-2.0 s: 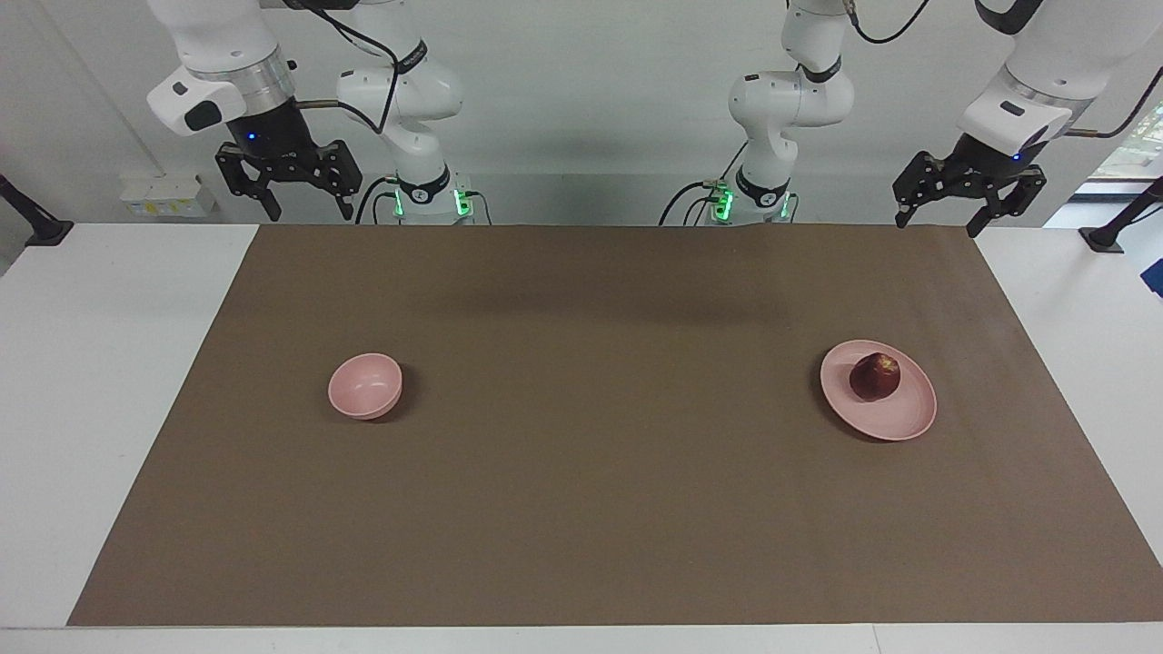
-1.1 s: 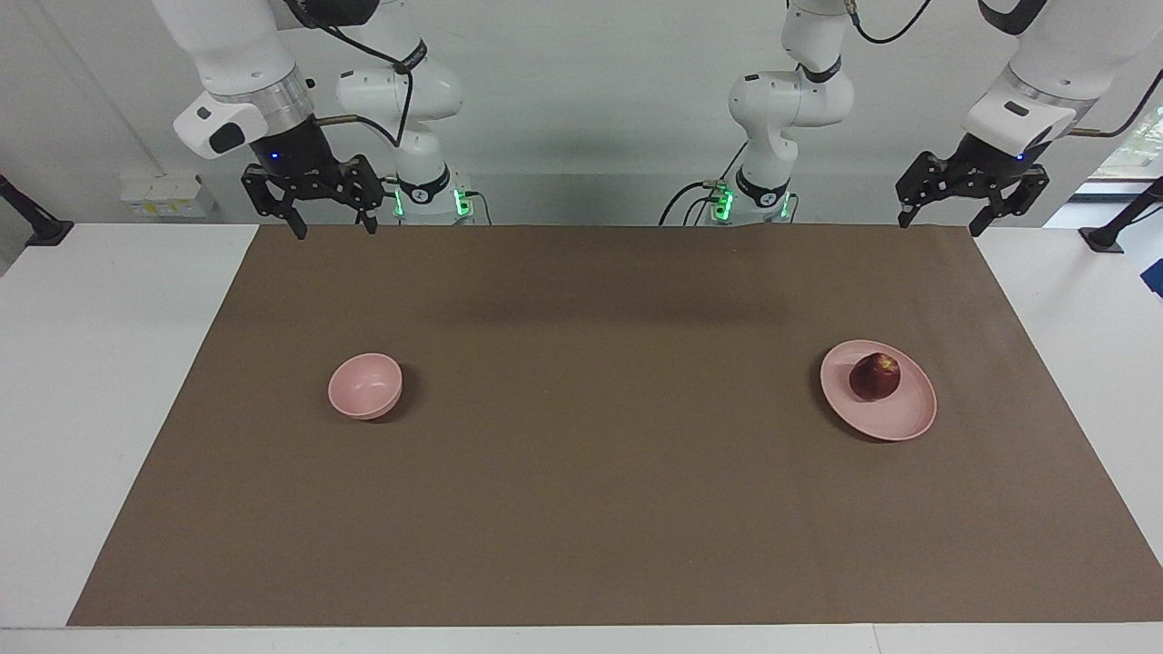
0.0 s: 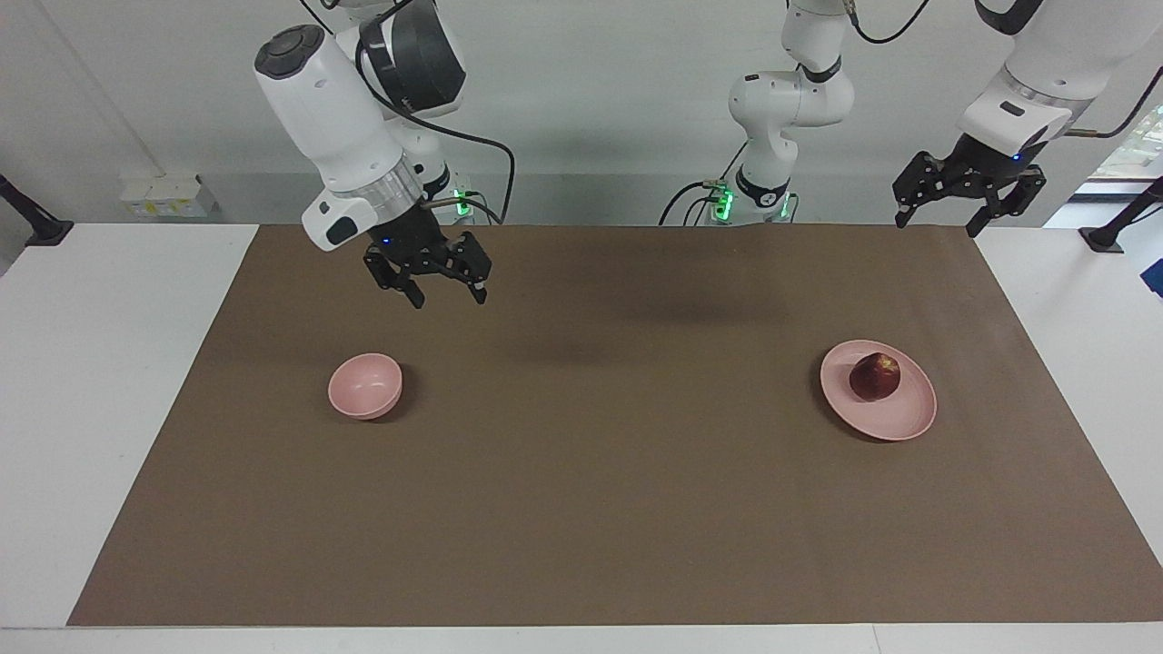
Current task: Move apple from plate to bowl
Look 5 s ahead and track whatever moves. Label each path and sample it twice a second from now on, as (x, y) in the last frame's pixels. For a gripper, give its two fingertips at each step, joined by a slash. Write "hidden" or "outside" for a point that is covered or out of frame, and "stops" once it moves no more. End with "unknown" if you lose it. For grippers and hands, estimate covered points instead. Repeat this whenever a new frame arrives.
dark red apple: (874, 376) (874, 376) (874, 376) (882, 377) (884, 376) (878, 374) (796, 360) (710, 349) (656, 333) (641, 324) (635, 316)
robot's left gripper: (903, 226)/(969, 233) (886, 297)/(947, 302) (877, 360)/(930, 362) (868, 381)/(918, 383) (867, 381)/(905, 382) (877, 374)/(917, 376) (780, 358)/(813, 367) (686, 343)/(715, 359) (629, 322)/(657, 341) (616, 311)/(644, 332) (603, 301)/(631, 324)
robot's right gripper: (435, 301)/(491, 297) (477, 289)/(527, 289) (538, 276)/(579, 283) (559, 278)/(593, 294) (561, 277)/(594, 294) (562, 276)/(595, 293) (590, 273)/(612, 301) (609, 287)/(625, 323) (616, 298)/(631, 335) stops

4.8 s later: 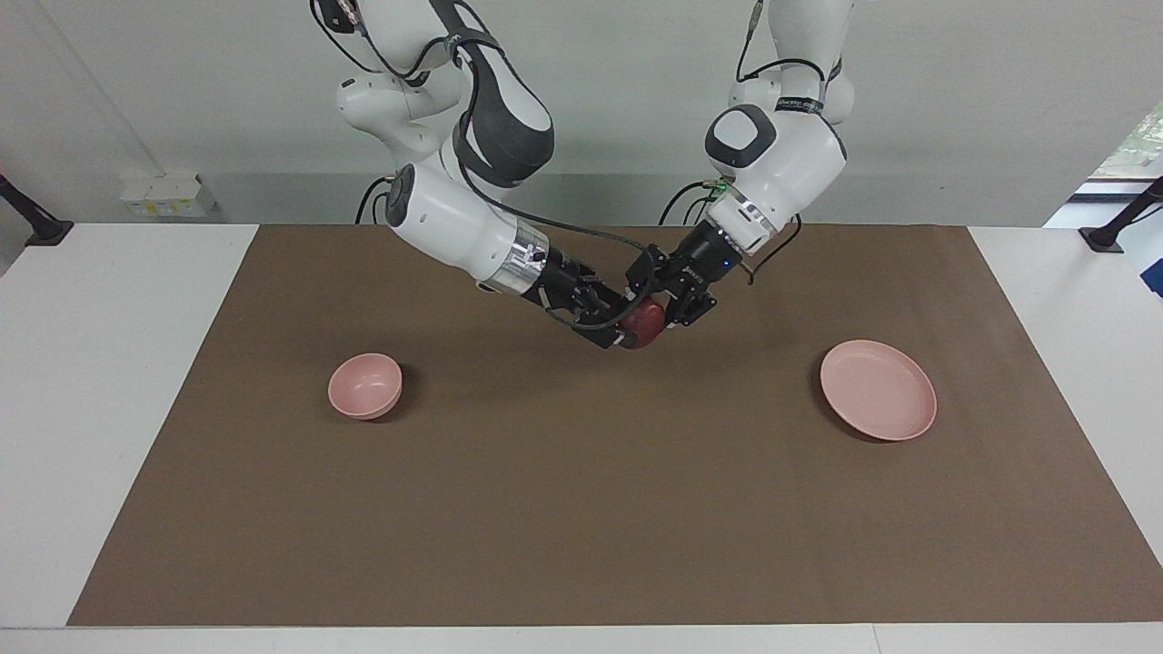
dark red apple: (640, 322) (628, 308) (598, 296) (539, 306) (444, 333) (380, 355) (361, 371) (362, 384) (367, 388) stops
robot's left gripper: (604, 302)/(632, 325) (603, 301)/(631, 324) (583, 290)/(610, 314) (592, 294)/(623, 321) (600, 290)/(638, 322) (637, 310)/(682, 336) (688, 321)/(739, 340) (728, 323)/(784, 338) (817, 294)/(880, 302) (862, 242)/(929, 247) (857, 224)/(923, 228)
robot's right gripper: (615, 301)/(631, 339) (617, 303)/(632, 332) (595, 293)/(612, 320) (520, 313)/(535, 338) (431, 337)/(458, 351) (361, 368)/(397, 372) (350, 375)/(387, 379) (343, 378)/(385, 383) (334, 375)/(383, 380) (310, 322)/(372, 324) (260, 197)/(328, 201)

